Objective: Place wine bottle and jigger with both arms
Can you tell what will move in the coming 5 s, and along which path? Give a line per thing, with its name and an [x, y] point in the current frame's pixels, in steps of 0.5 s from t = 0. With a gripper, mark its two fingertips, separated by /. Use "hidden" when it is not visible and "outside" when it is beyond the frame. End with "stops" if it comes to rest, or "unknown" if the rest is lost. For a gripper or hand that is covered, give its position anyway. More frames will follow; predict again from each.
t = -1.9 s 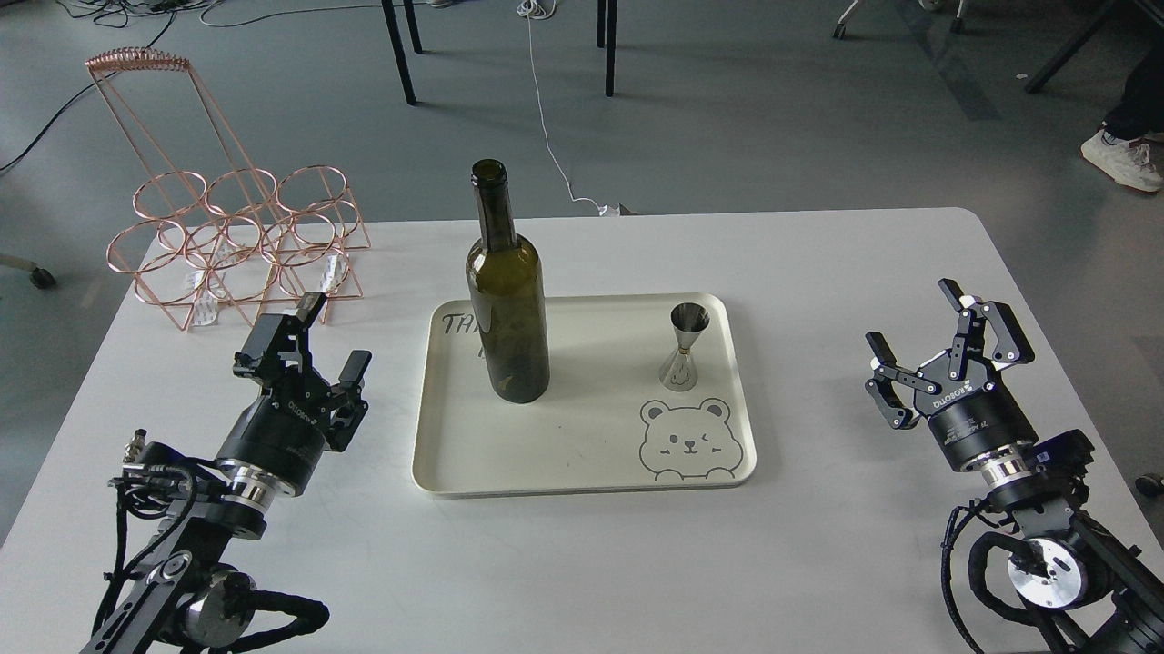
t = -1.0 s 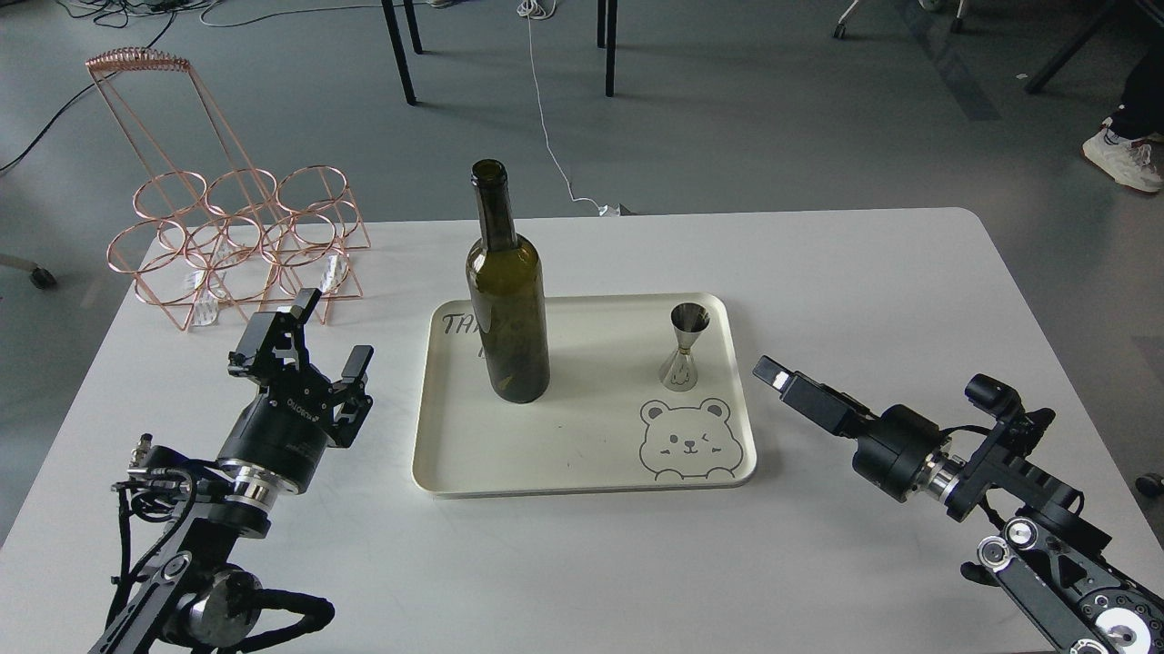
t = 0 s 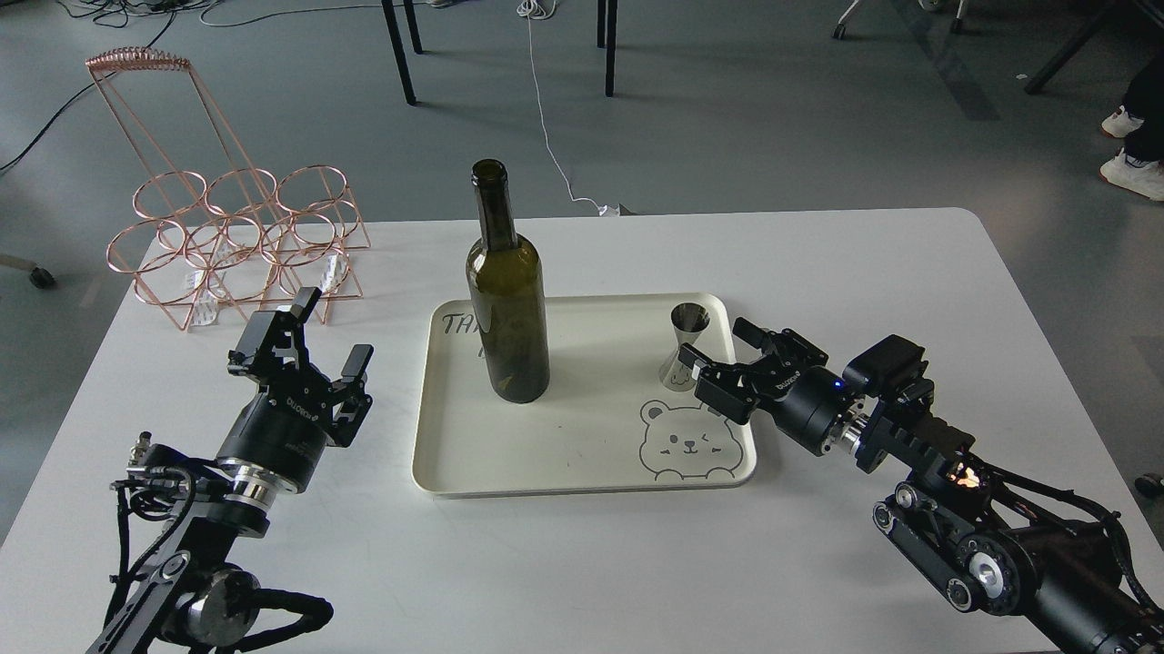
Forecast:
steel jigger: [684, 345] [684, 345] [684, 345] [684, 339] [769, 294] [879, 309] [904, 335] [904, 341] [904, 352] stops
robot's right gripper: [680, 353]/[729, 329] [668, 354]/[713, 330] [669, 351]/[692, 339] [677, 335]/[685, 331] [757, 274]/[767, 270] [890, 304]/[903, 301] [898, 328]/[912, 325] [894, 334]/[917, 329] [884, 348]/[930, 337] [919, 398]/[981, 382] [908, 351]/[956, 345]

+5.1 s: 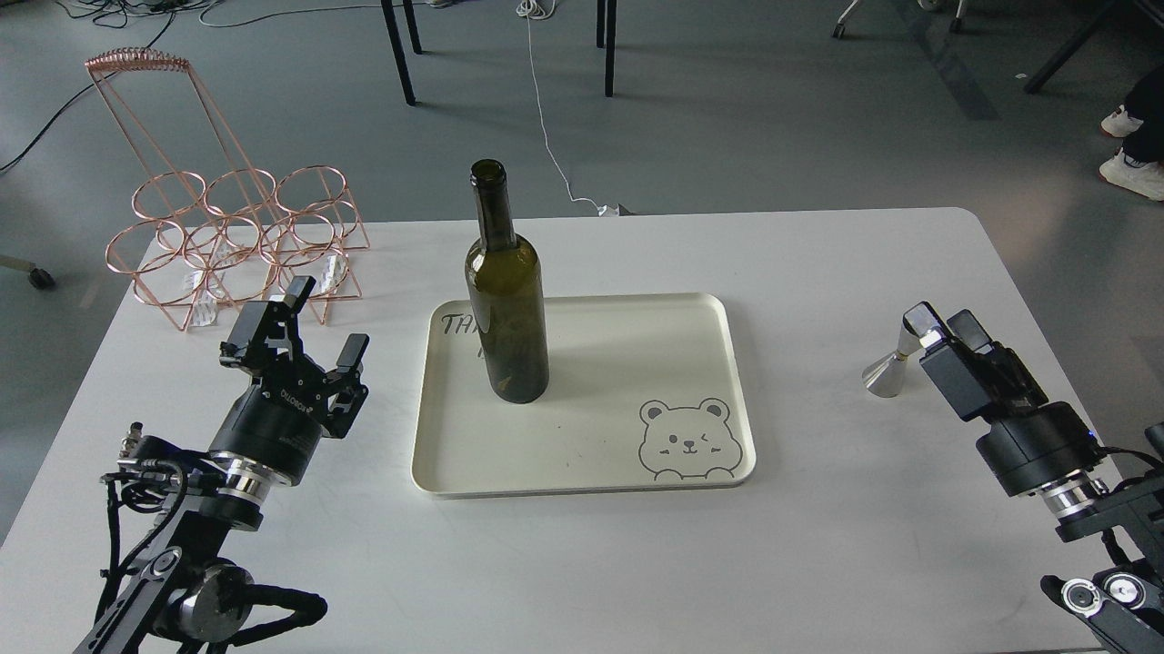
dark green wine bottle: [509, 296] [509, 296] [509, 296] [509, 296] [509, 296] [509, 296] [509, 296] [509, 296] [511, 290] [488, 235] [352, 107]
robot's left gripper: [304, 279]/[358, 331] [277, 260]/[335, 310] [358, 291]/[359, 318] [447, 286]/[393, 247] [463, 262]/[409, 220] [491, 247]/[438, 203] [514, 234]/[463, 193] [541, 218]/[499, 182] [539, 209]/[530, 201] [531, 124]/[525, 118] outside
robot's right gripper: [914, 305]/[949, 313] [848, 223]/[824, 278] [811, 241]/[773, 300] [808, 250]/[771, 308] stops

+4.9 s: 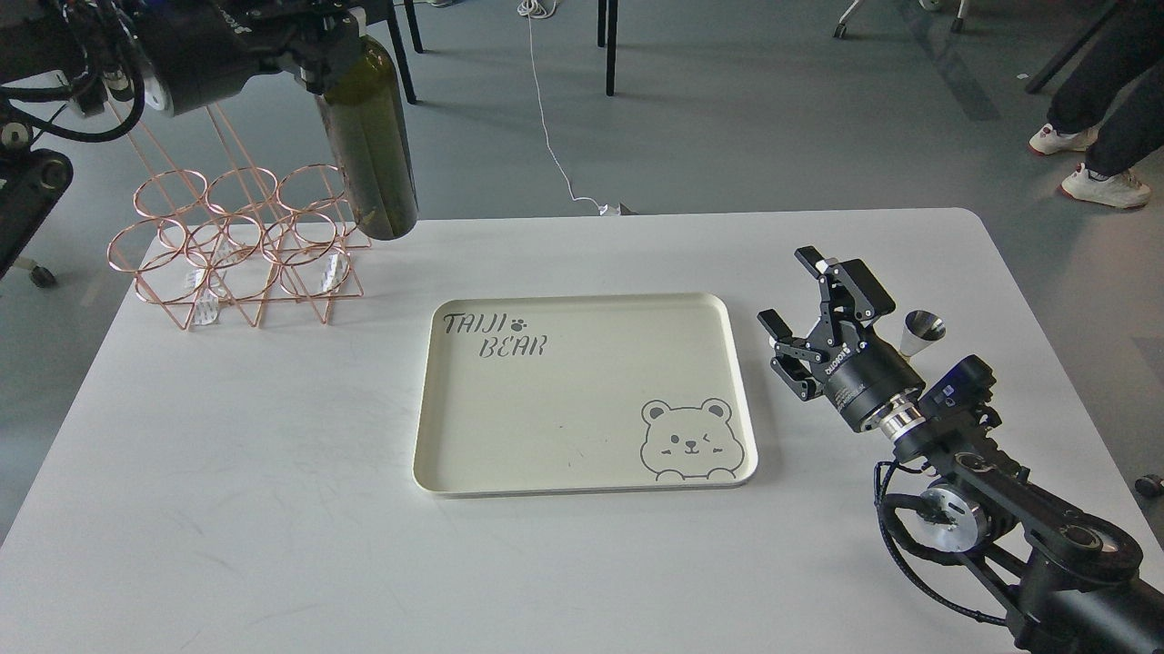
dark green wine bottle: [362, 107] [309, 107] [296, 112] [283, 116] [269, 123] [264, 131] [259, 143] [263, 161] [271, 188] [281, 198] [285, 205]
robot's left gripper: outside outside outside outside [273, 5]/[268, 2] [268, 20]/[263, 17] [251, 31]/[245, 28] [260, 50]/[252, 47] [267, 85]/[258, 82] [287, 99]/[272, 94] [303, 112]/[252, 96]

